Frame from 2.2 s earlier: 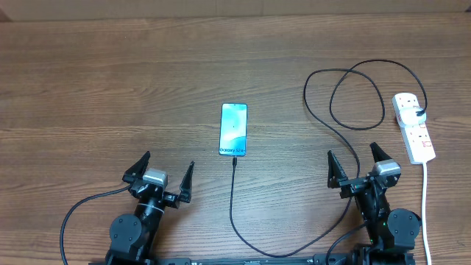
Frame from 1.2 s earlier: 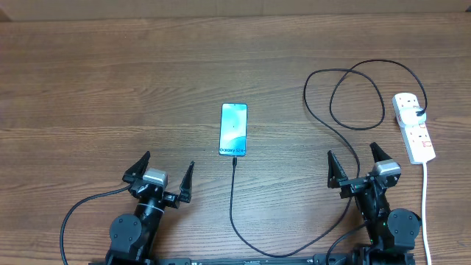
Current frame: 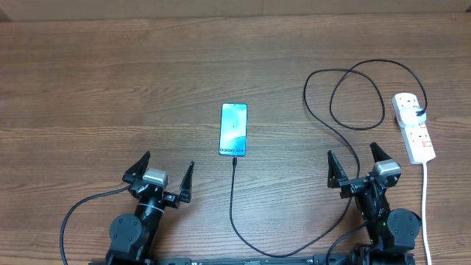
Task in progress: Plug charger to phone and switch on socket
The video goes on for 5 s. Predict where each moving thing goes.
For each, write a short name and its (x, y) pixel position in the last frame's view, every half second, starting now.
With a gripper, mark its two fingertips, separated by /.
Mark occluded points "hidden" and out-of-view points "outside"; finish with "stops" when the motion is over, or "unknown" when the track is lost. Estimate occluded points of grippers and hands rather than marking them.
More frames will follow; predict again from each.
robot's left gripper: (151, 153)/(189, 163) (151, 153)/(189, 163) (151, 153)/(189, 163) (151, 153)/(189, 163) (151, 153)/(189, 163) (151, 153)/(189, 163) (151, 153)/(189, 163) (151, 153)/(189, 163) (150, 153)/(189, 163) (136, 154)/(180, 166) (141, 117)/(188, 133)

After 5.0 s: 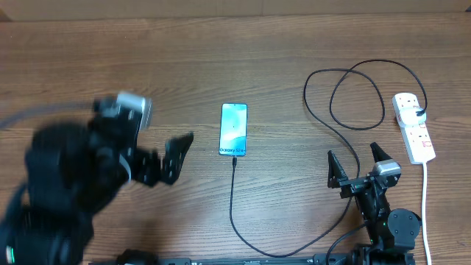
robot's left gripper: (141, 117)/(188, 133) (190, 108)/(225, 110) (220, 117)/(220, 117) (214, 118)/(218, 117) (205, 118)/(235, 116) (206, 119)/(243, 118) (207, 135)/(241, 135) (208, 137)/(241, 137) (215, 129)/(247, 129) stops

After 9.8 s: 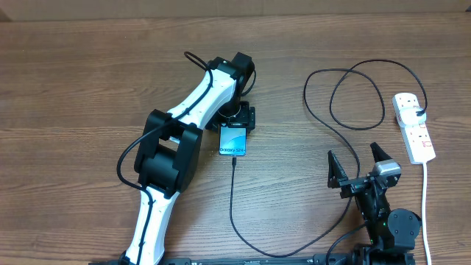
blue-screen smartphone: (233, 130) (233, 130) (233, 130) (237, 130) (242, 128) (247, 127) (248, 126) (248, 125) (247, 124) (244, 120) (244, 121)
robot's left gripper: (219, 131)/(247, 130) (220, 131)/(245, 130) (223, 130)/(243, 129) (226, 131)/(246, 130) (235, 126)/(255, 126) (237, 126)/(257, 126) (237, 126)/(258, 125) (239, 127)/(260, 126) (237, 126)/(257, 125) (234, 122)/(254, 120) (233, 121)/(258, 119)
robot's right gripper: (333, 153)/(371, 145) (333, 153)/(371, 145) (333, 153)/(371, 145) (333, 153)/(371, 145) (327, 154)/(366, 140) (327, 149)/(359, 134) (315, 109)/(331, 112) (268, 128)/(282, 132) (246, 134)/(259, 138) (240, 133)/(248, 136) (247, 132)/(247, 132)

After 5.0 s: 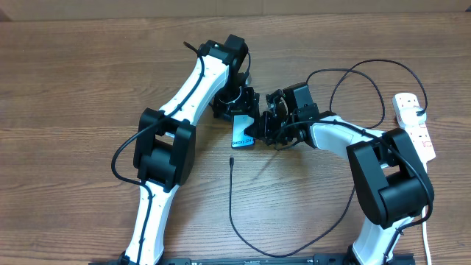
blue-screen smartphone: (244, 121) (245, 124) (256, 127) (280, 130) (280, 129) (276, 127) (274, 125) (277, 125) (277, 126) (280, 126) (282, 125)
robot's left gripper: (233, 121)/(258, 119) (227, 121)/(259, 119) (217, 119)/(247, 113) (204, 114)/(235, 107) (199, 112)/(230, 107) (199, 109)/(230, 104) stops
robot's right gripper: (247, 132)/(247, 132) (248, 134)/(248, 134) (264, 137)/(264, 137) (282, 147)/(282, 147) (279, 140)/(281, 140) (275, 136)/(286, 136) (276, 130)/(277, 130) (277, 141)/(277, 141) (272, 136)/(276, 135) (278, 133)/(284, 132) (278, 132)/(282, 132)

